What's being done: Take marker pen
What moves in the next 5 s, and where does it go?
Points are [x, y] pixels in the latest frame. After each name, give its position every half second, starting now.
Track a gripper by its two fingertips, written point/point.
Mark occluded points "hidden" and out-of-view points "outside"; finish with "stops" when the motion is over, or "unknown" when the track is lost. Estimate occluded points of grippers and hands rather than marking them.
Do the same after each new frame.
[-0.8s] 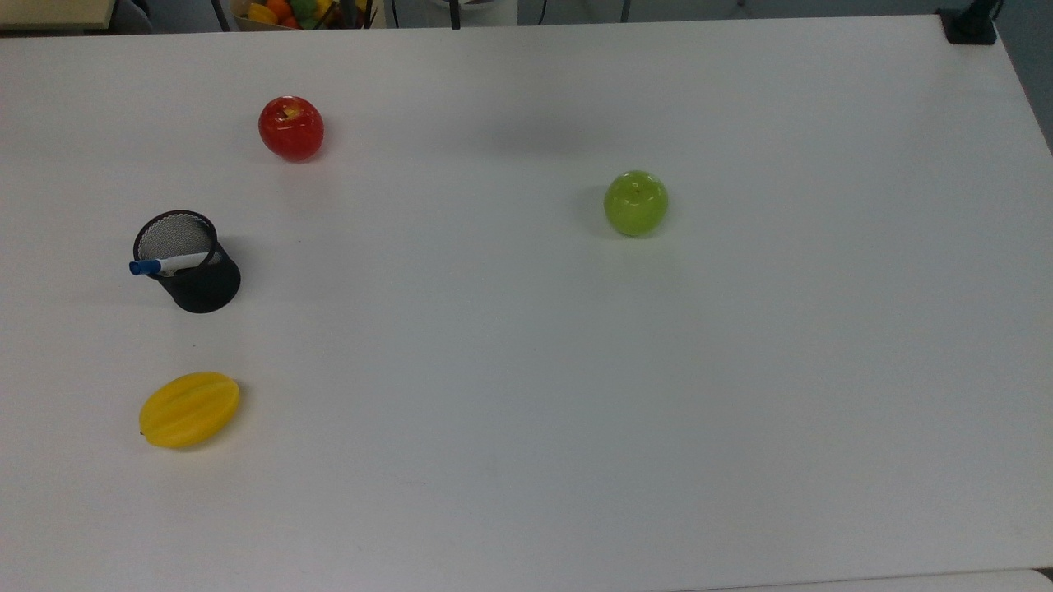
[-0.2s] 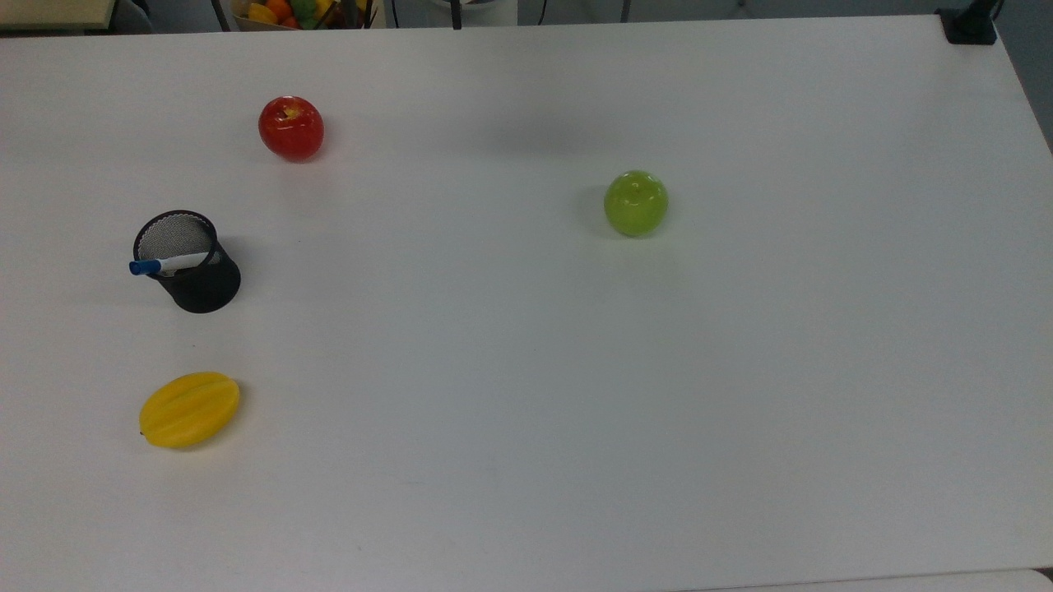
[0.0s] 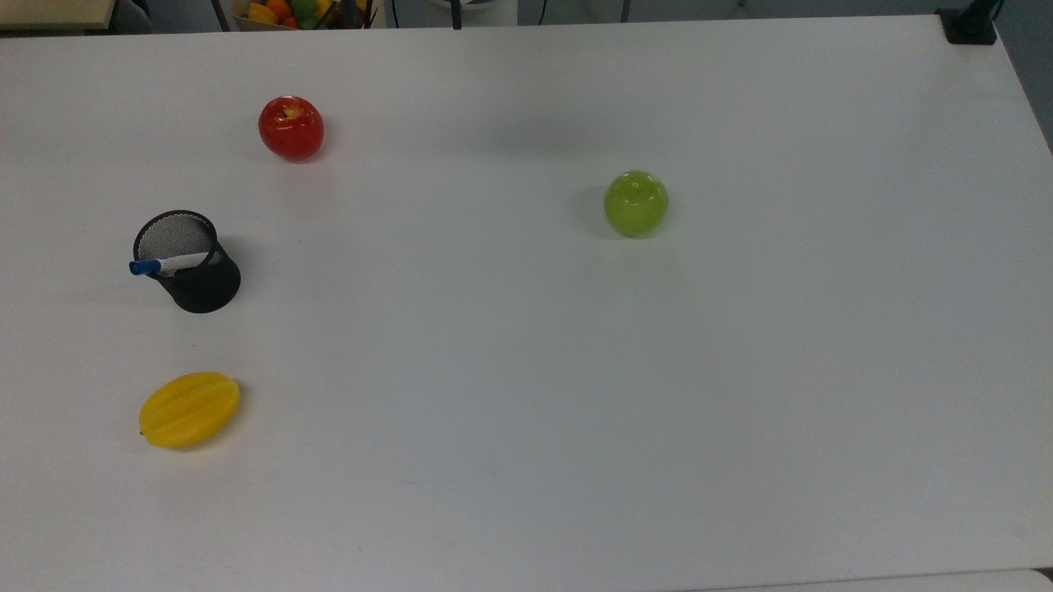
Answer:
white marker with blue cap: [178, 261] [178, 261] [178, 261] [178, 261] [178, 261] [178, 261] [178, 261] [178, 261] [173, 261] [147, 249] [106, 206]
black two-finger gripper: [350, 28]/[456, 28] [350, 28]/[456, 28] [319, 29]/[424, 34] [207, 55]/[310, 74] [125, 116]/[221, 145] [88, 180]/[174, 213] [85, 226]/[158, 258] [103, 250]/[163, 277] [119, 267]/[152, 280] [104, 260]/[124, 268] [57, 207]/[81, 216]

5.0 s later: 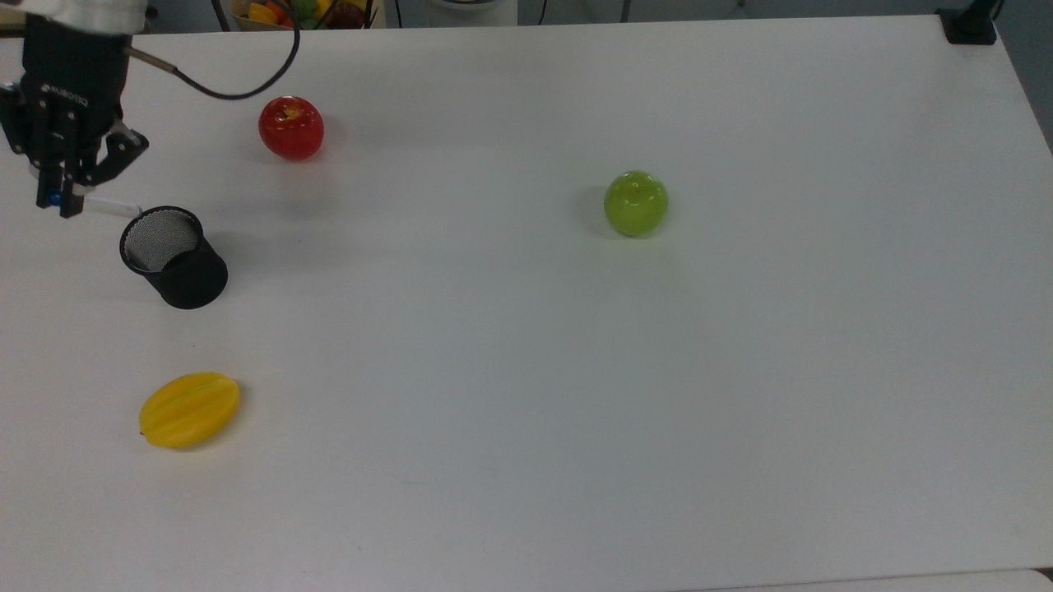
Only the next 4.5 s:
white marker with blue cap: [94, 206] [219, 210] [351, 222] [474, 247] [539, 265] [555, 289] stops
black two-finger gripper: [44, 206]/[67, 215] [177, 217]/[201, 224] [319, 238]/[343, 242] [457, 276]/[479, 277] [527, 298]/[547, 298] [523, 302]/[571, 302] [511, 285]/[595, 282] [481, 133]/[575, 133] outside [355, 28]/[454, 31]

